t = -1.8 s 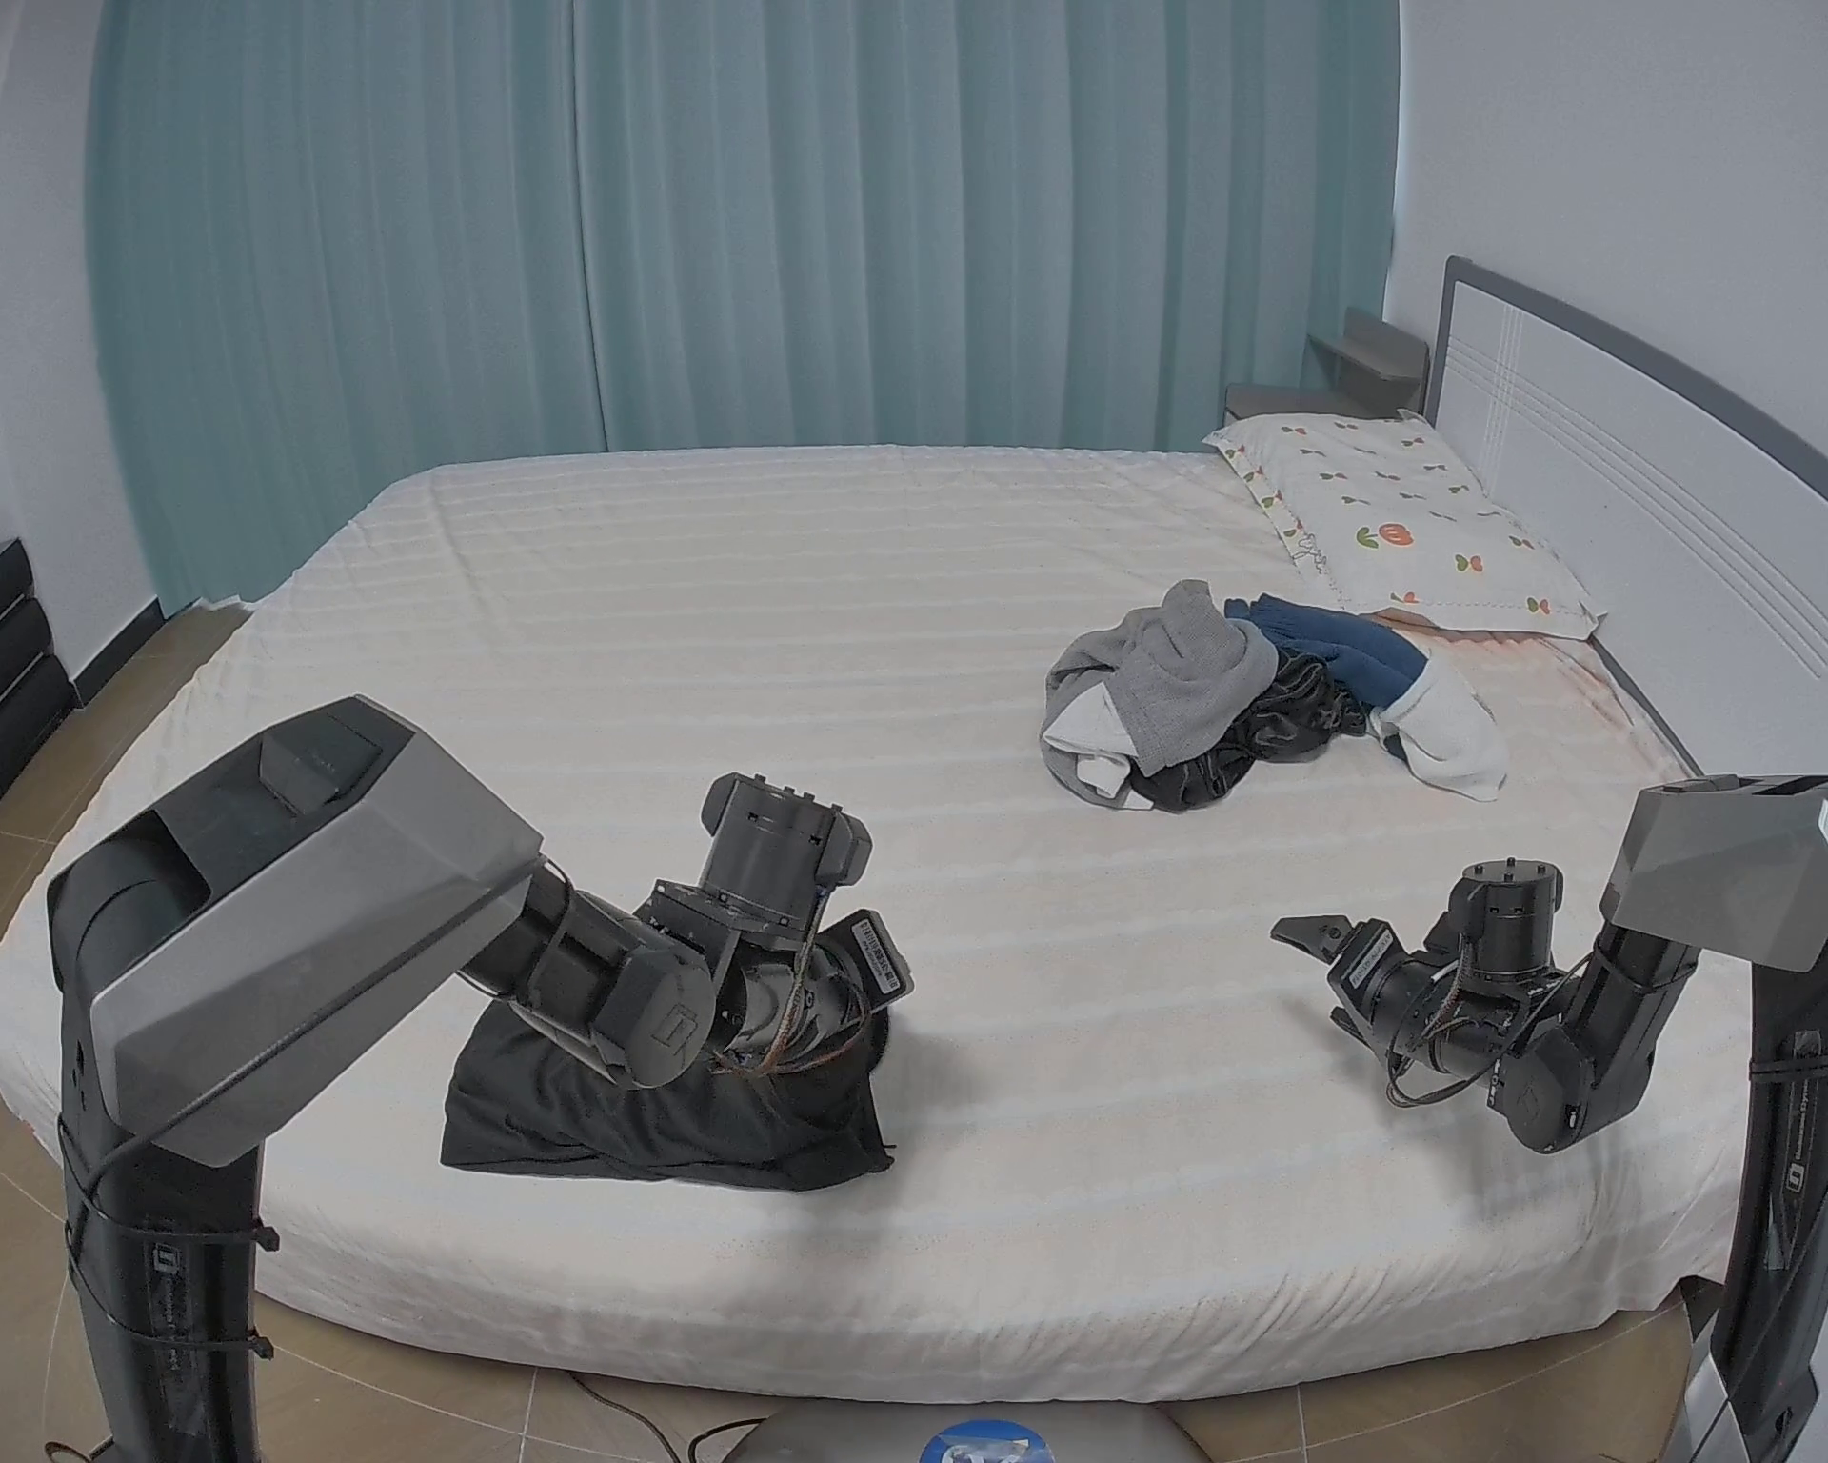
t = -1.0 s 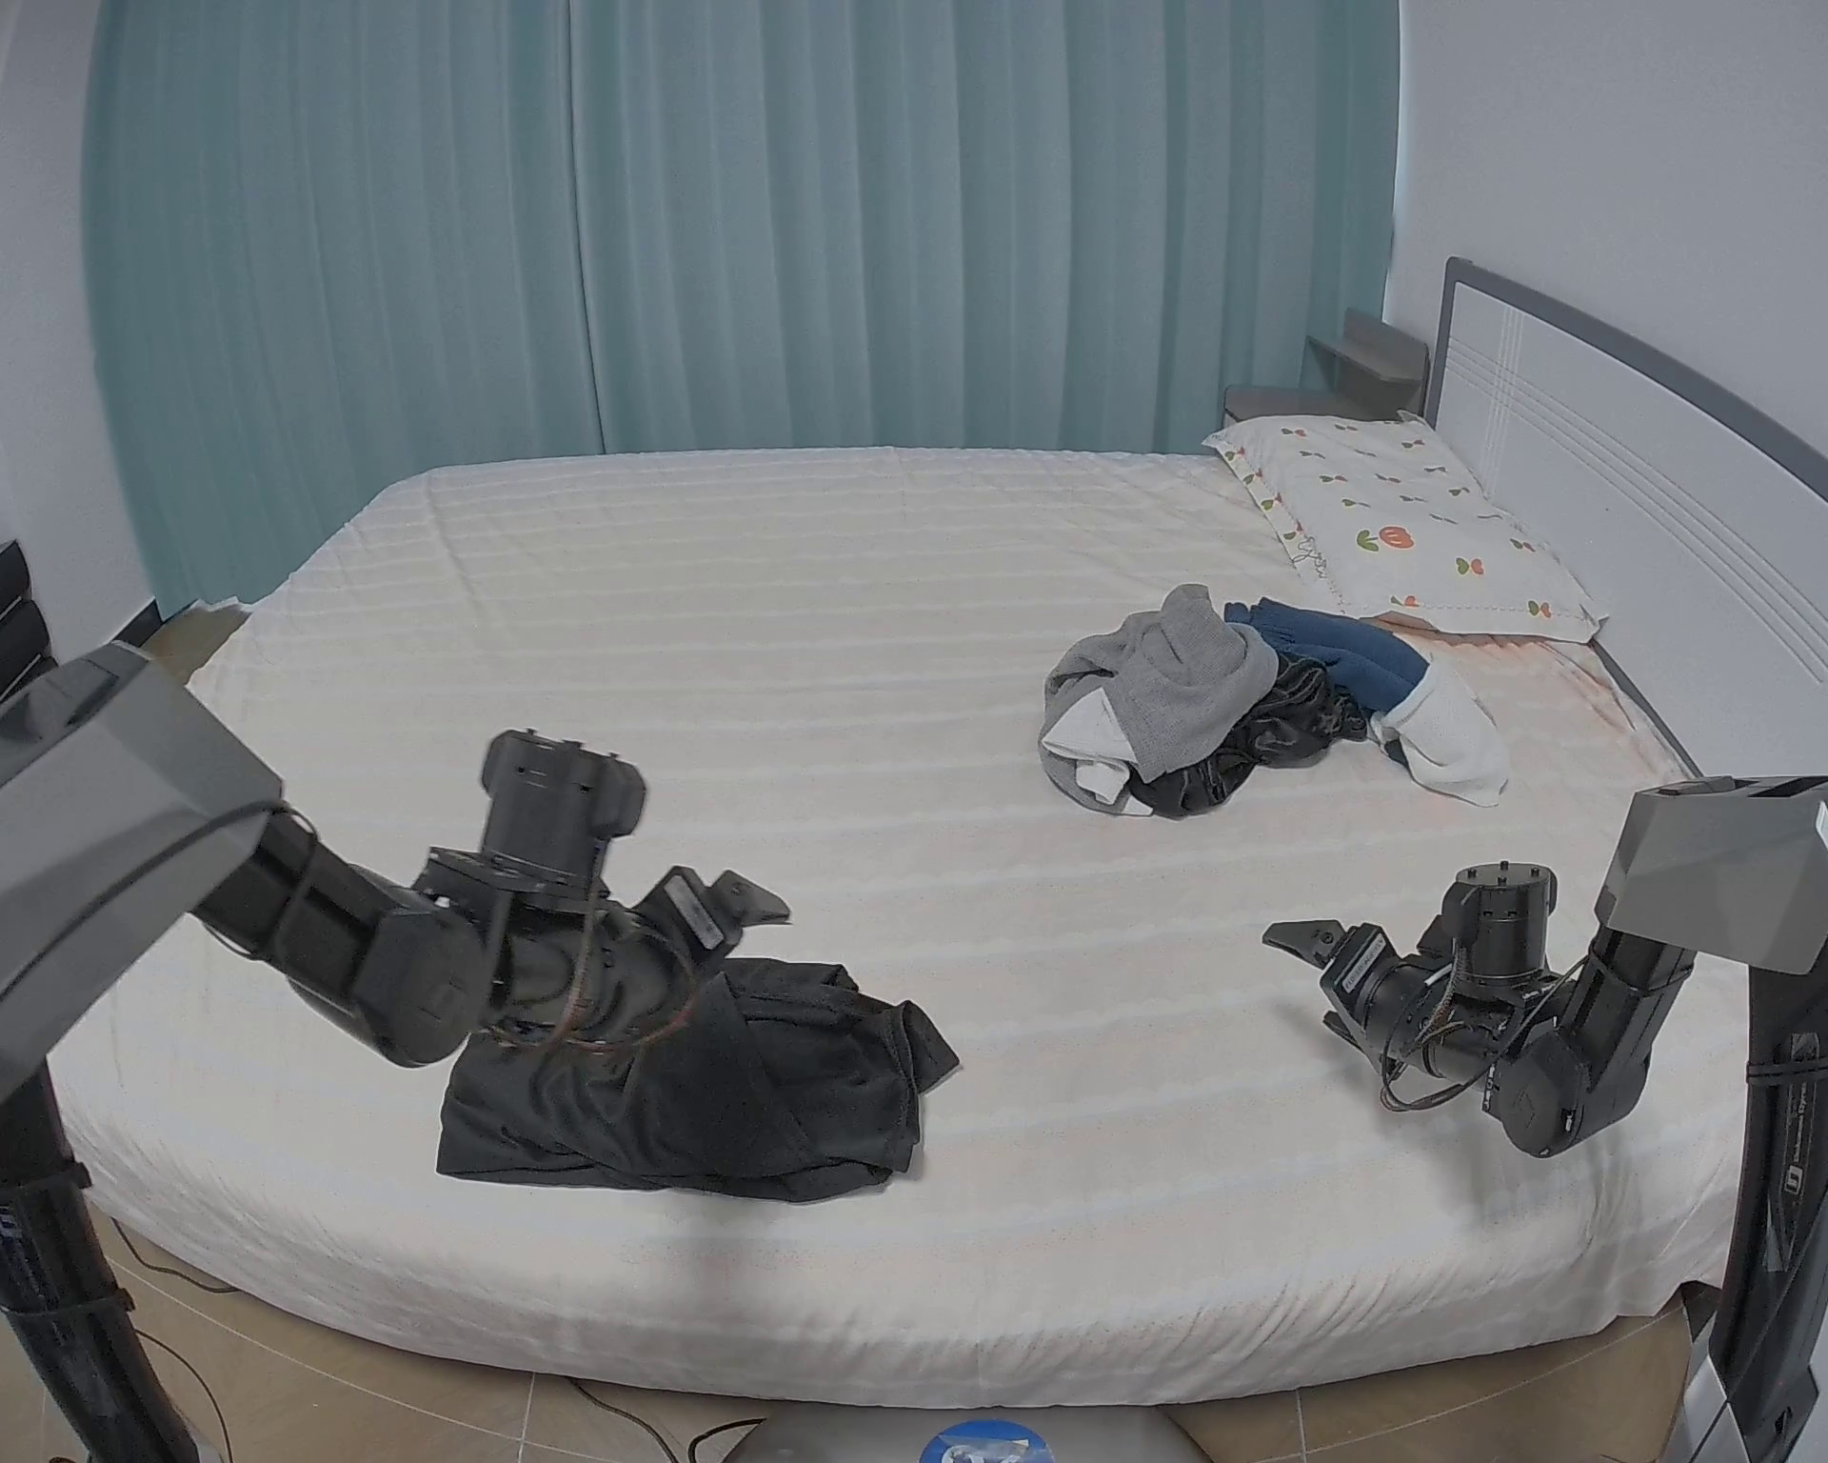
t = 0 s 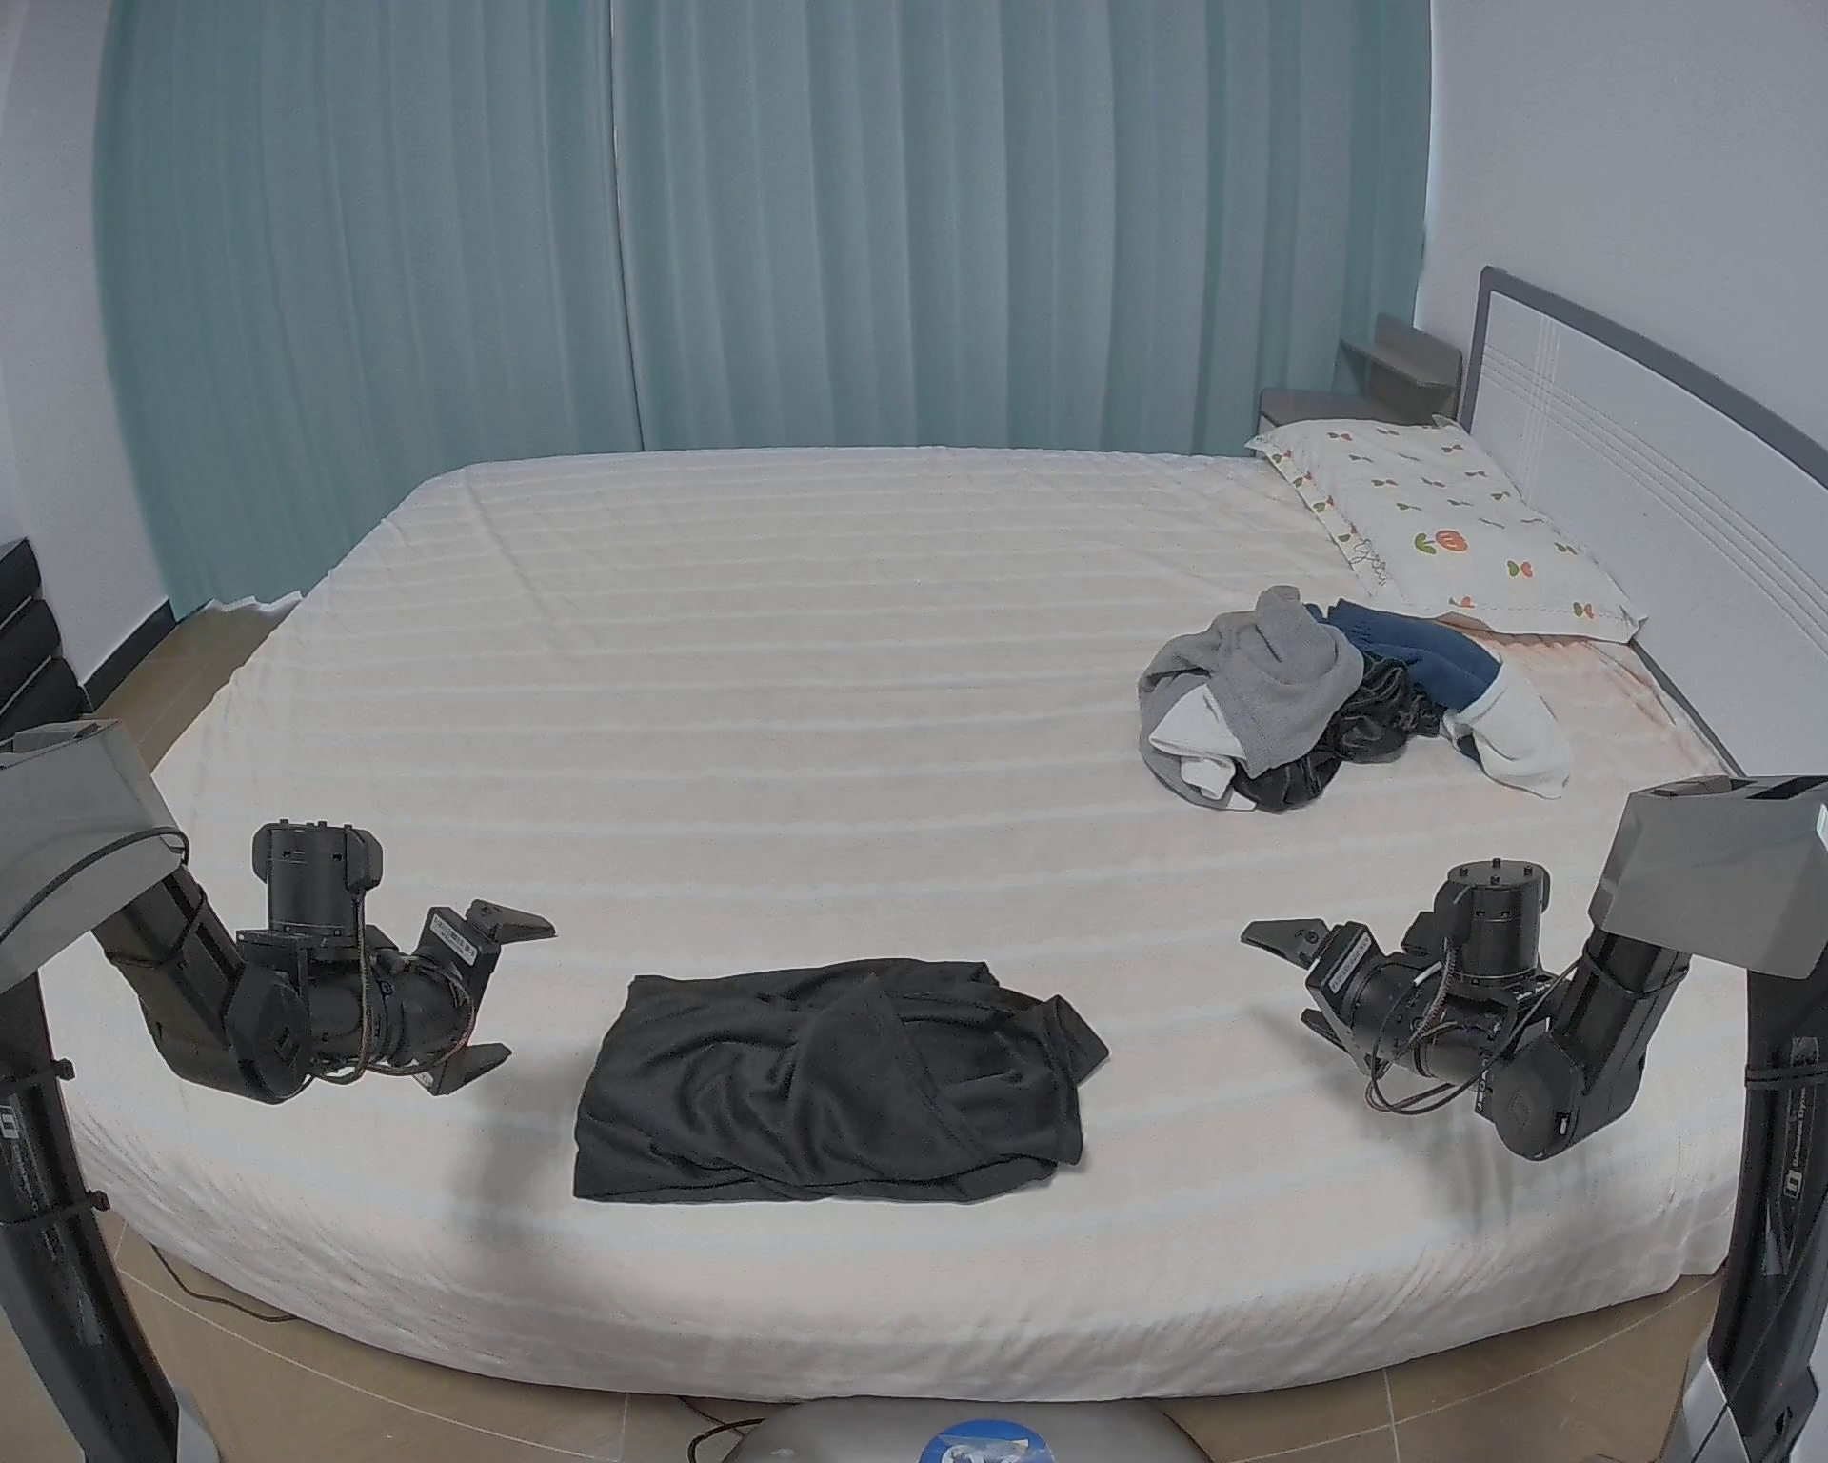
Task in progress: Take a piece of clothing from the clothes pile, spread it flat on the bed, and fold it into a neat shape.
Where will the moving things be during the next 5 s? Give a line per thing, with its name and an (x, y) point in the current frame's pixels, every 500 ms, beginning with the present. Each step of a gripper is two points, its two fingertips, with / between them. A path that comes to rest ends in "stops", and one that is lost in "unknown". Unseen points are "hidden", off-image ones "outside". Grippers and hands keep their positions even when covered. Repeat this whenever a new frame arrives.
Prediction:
black garment: (834, 1083) (968, 1089) (1088, 1089) (1100, 1100) stops
robot's right gripper: (1253, 920)/(1308, 1002) (1252, 899)/(1304, 982) (1225, 901)/(1272, 974) (1165, 970)/(1226, 1023) (1174, 1023)/(1201, 1042) (1238, 1060)/(1241, 1062) (1320, 1113)/(1325, 1114) (1317, 1098)/(1366, 1106) (1273, 975)/(1331, 1028) (1225, 963)/(1281, 1016) (1268, 979)/(1271, 982)

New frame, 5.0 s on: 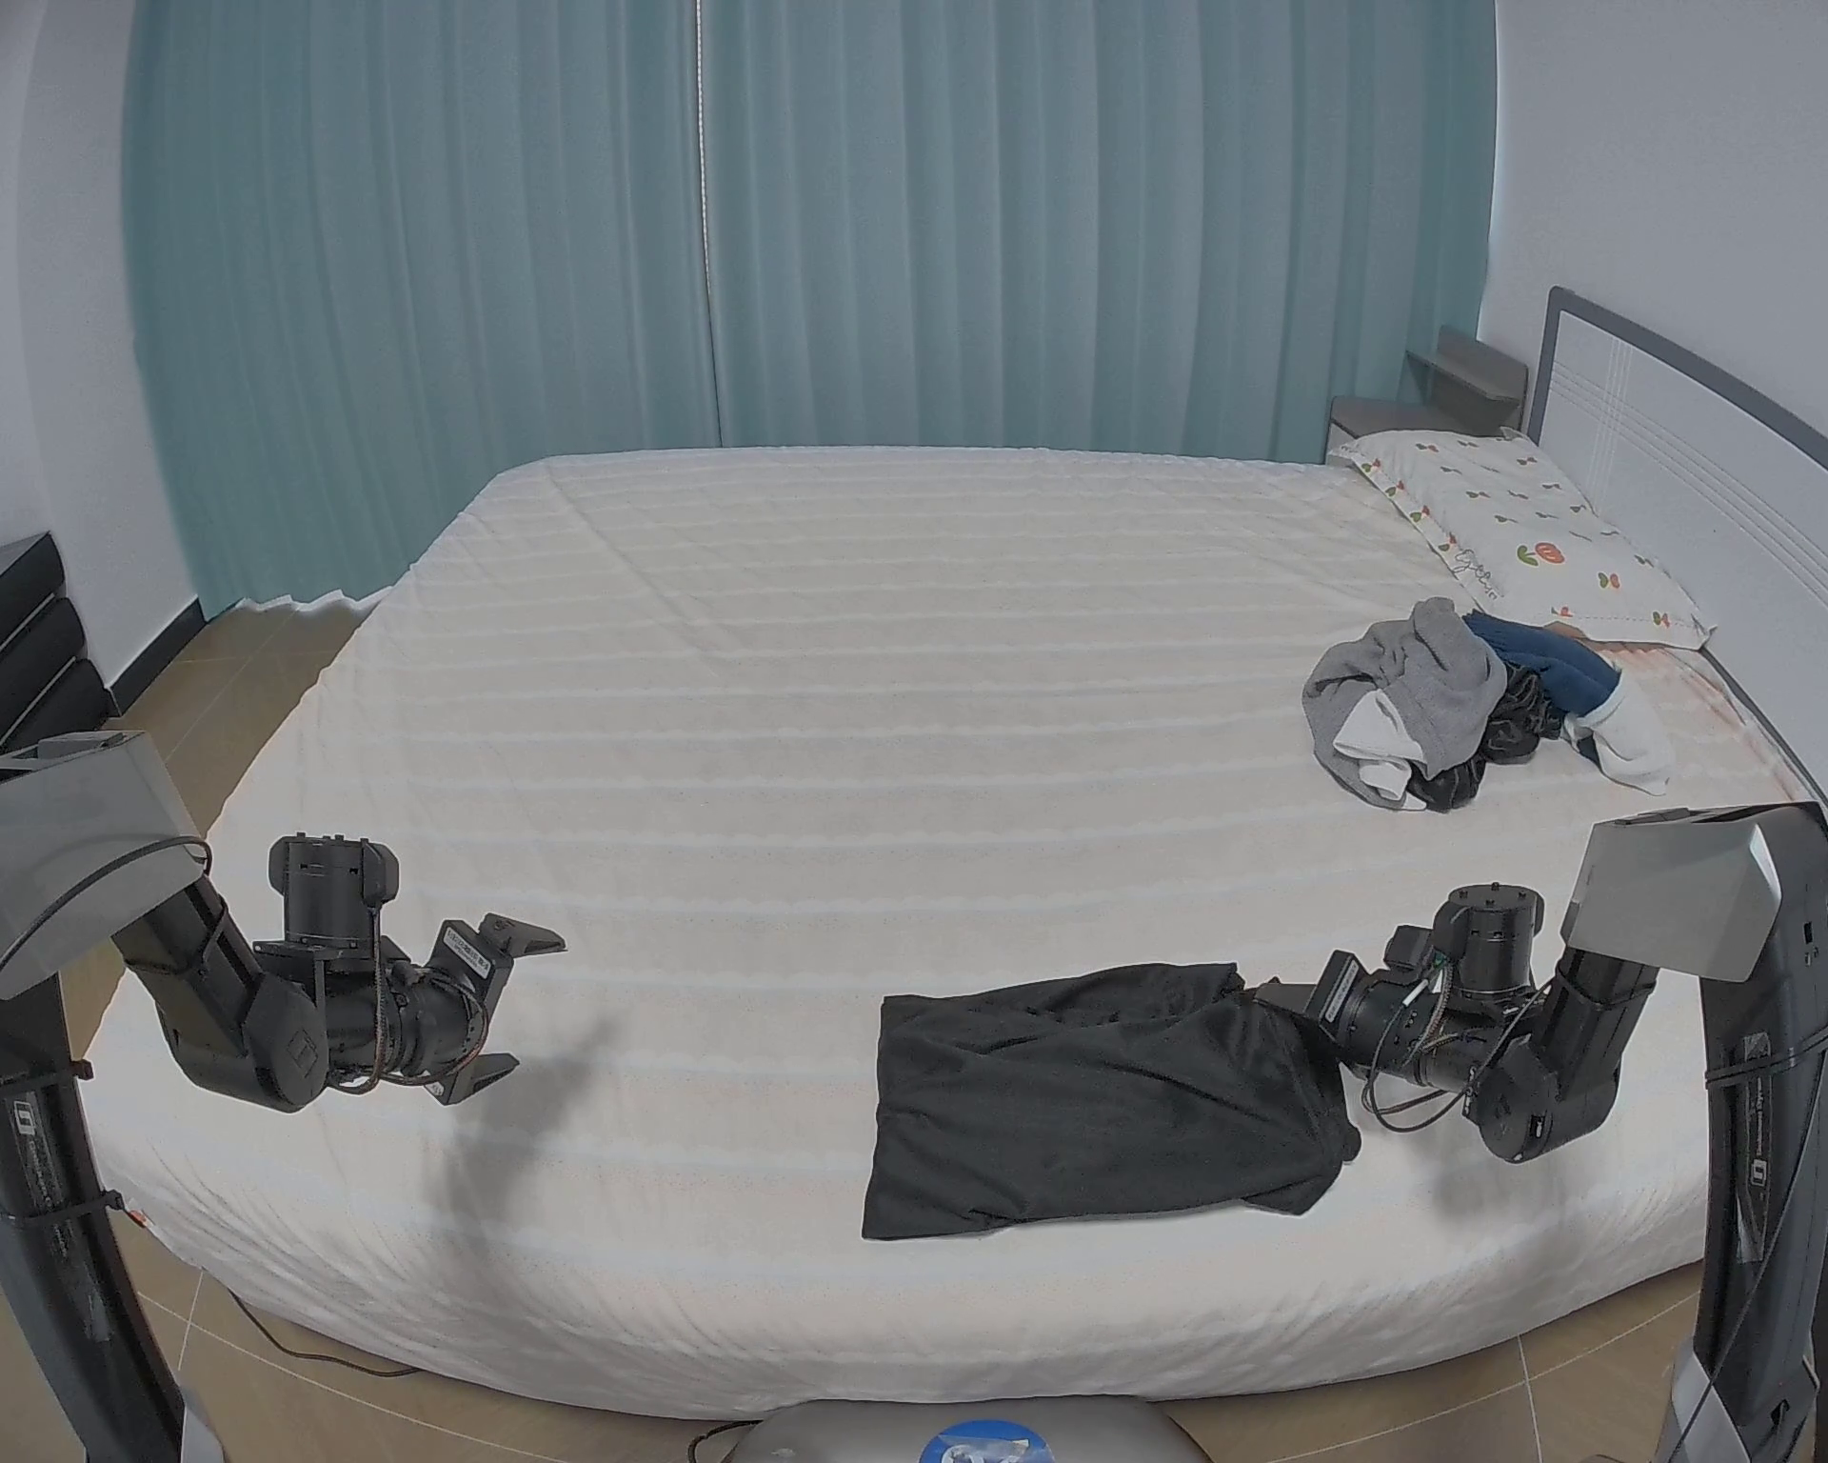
black garment: (1105, 1100) (1105, 1094) (1105, 1094) (1105, 1097) (1098, 1050) (1097, 1036) (1099, 1034) (1098, 1040) (1095, 1049) (1068, 1083) (1057, 1100)
robot's right gripper: (1268, 979)/(1271, 982) (1318, 948)/(1320, 951) (1316, 943)/(1326, 956) (1297, 952)/(1345, 1017) (1281, 1037)/(1336, 1077) (1263, 1056)/(1310, 1084) (1310, 1077)/(1313, 1079) (1339, 1088)/(1343, 1089) (1317, 1019)/(1374, 1053) (1302, 933)/(1355, 985) (1237, 953)/(1293, 1001)

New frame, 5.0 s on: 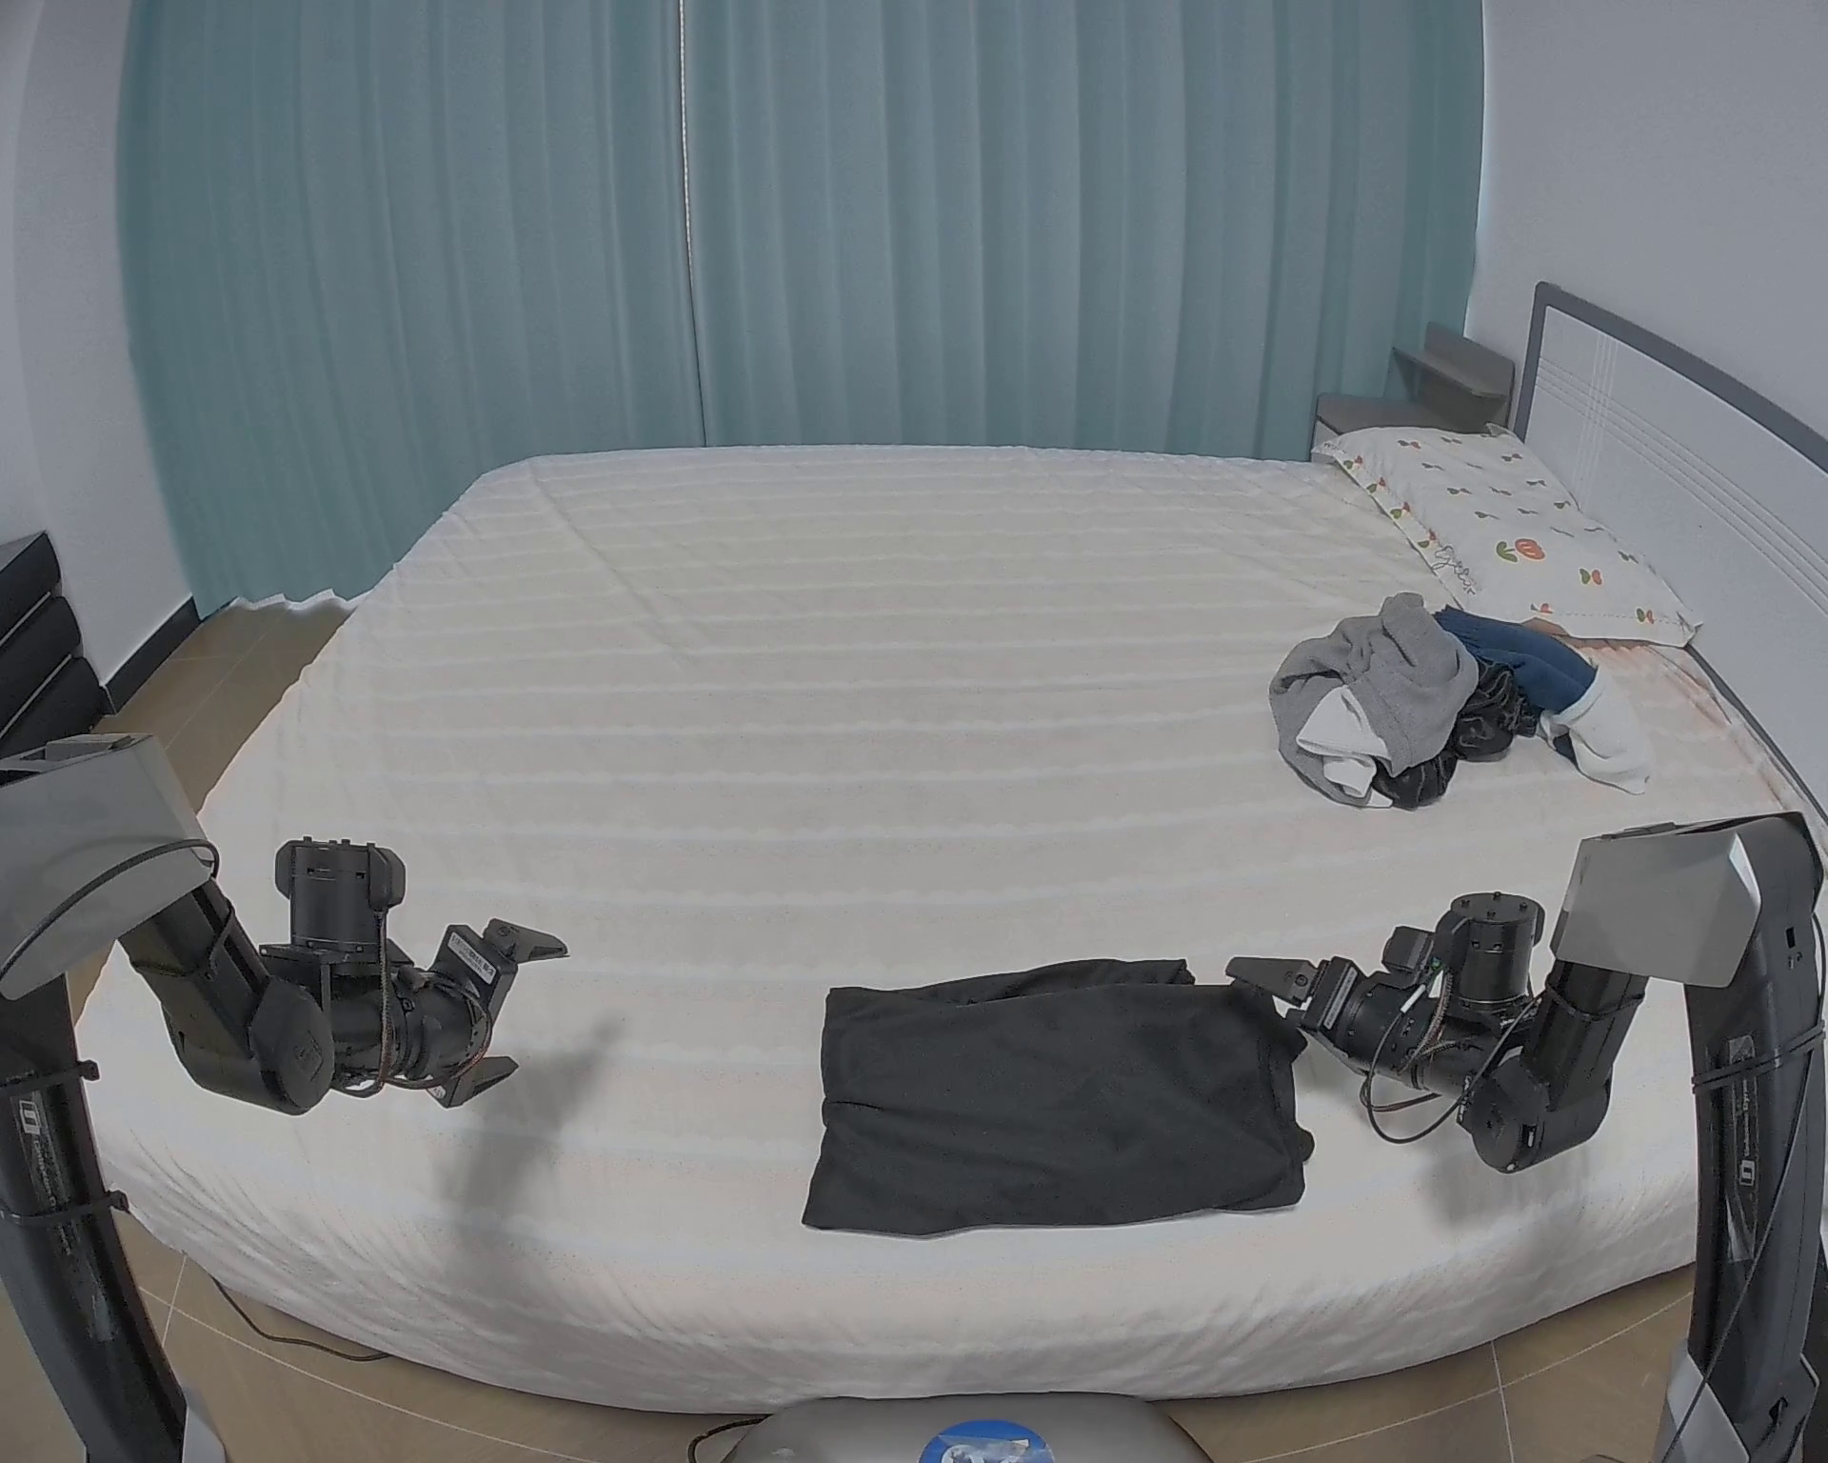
black garment: (1057, 1100) (1057, 1100) (1108, 1103) (1110, 1107) (1114, 1109) (1114, 1103) (1111, 1109) (1105, 1080) (1102, 1066) (1025, 1069) (899, 1071)
robot's left gripper: (513, 1057)/(560, 948) (515, 1042)/(553, 926) (514, 1042)/(553, 926) (514, 1042)/(554, 927) (514, 1042)/(554, 927) (514, 1042)/(554, 927) (514, 1042)/(553, 926) (515, 1034)/(554, 918) (540, 1015)/(579, 898) (560, 1015)/(602, 899) (564, 1019)/(608, 905)
robot's right gripper: (1237, 953)/(1293, 1001) (1235, 946)/(1294, 995) (1244, 938)/(1301, 987) (1269, 936)/(1327, 988) (1300, 965)/(1303, 969) (1309, 940)/(1312, 944) (1303, 883)/(1346, 957) (1312, 868)/(1354, 946) (1302, 873)/(1344, 950) (1297, 878)/(1339, 954) (1290, 887)/(1333, 962)

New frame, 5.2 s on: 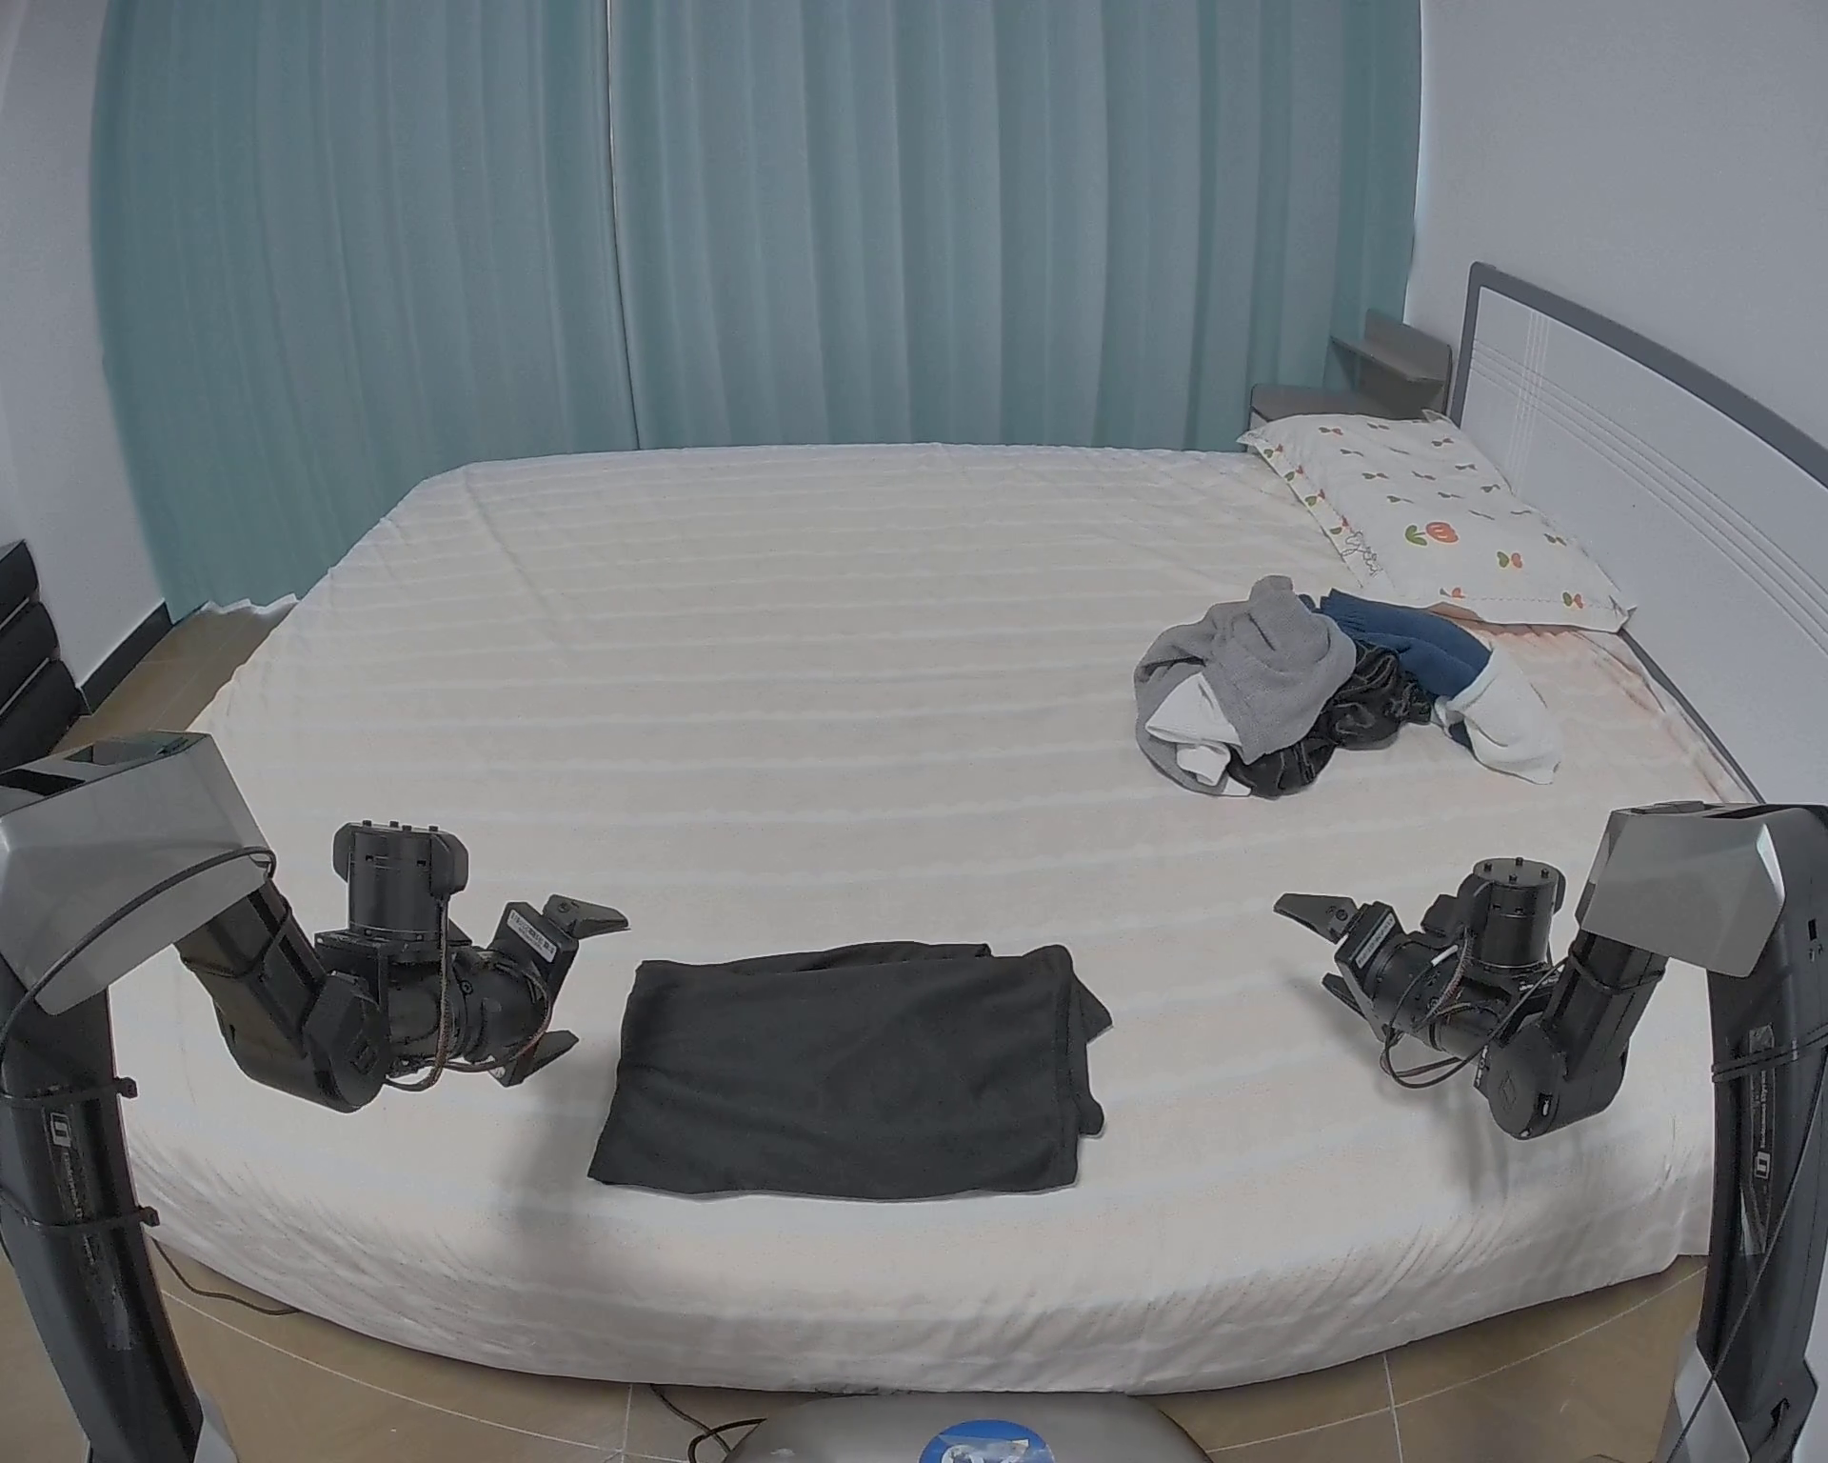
black garment: (848, 1072) (847, 1078) (846, 1085) (845, 1086) (844, 1085) (841, 1083) (834, 1083) (818, 1083) (798, 1083) stops
robot's left gripper: (570, 1030)/(618, 920) (561, 1044)/(643, 974) (609, 1065)/(701, 1019) (634, 1076)/(697, 1041) (649, 1053)/(655, 1048) (644, 1046)/(651, 1042) (634, 1035)/(640, 1030) (609, 1017)/(614, 1012) (587, 1010)/(592, 1004) (580, 1010)/(586, 1004) (569, 1023)/(575, 1016)

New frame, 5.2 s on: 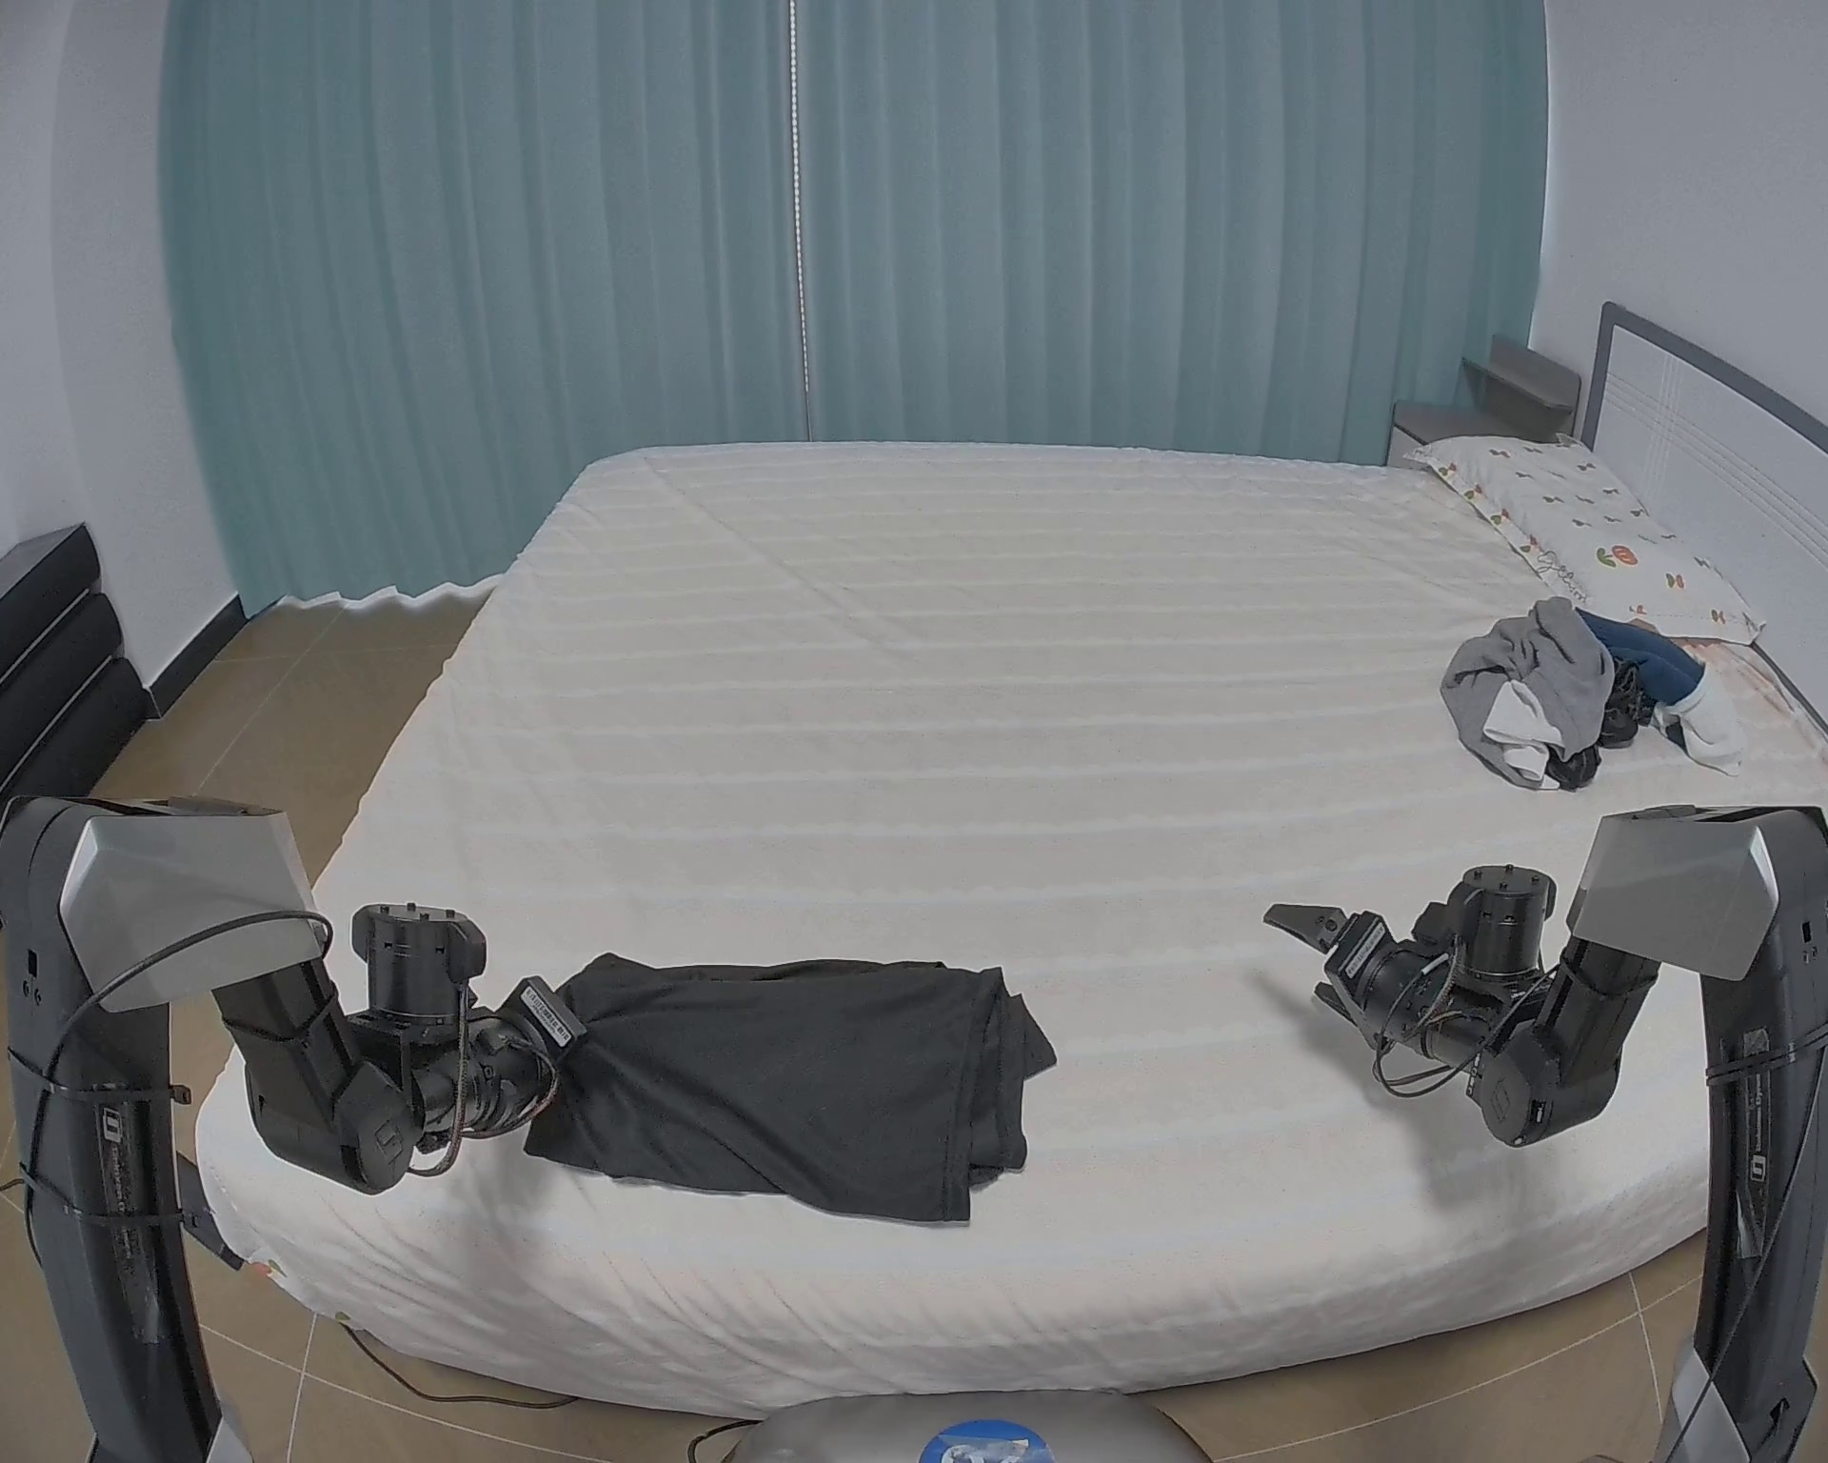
robot's left gripper: (572, 1034)/(578, 1028) (548, 1084)/(620, 1005) (511, 1054)/(578, 968) (421, 918)/(486, 821) (229, 809)/(302, 712) (102, 808)/(172, 739) (86, 1066)/(160, 1129) (74, 1179)/(200, 1334) outside/(58, 1174) (21, 1190)/(138, 1228) (89, 1216)/(215, 1288)
robot's right gripper: (1280, 901)/(1326, 974) (1280, 900)/(1326, 974) (1301, 877)/(1354, 947) (1328, 794)/(1395, 860) (1445, 711)/(1530, 768) (1655, 849)/(1728, 872) (1762, 1151)/(1826, 1113) (1798, 1206)/outside (1810, 1155)/outside (1725, 1222)/outside (1703, 1245)/(1804, 1171)

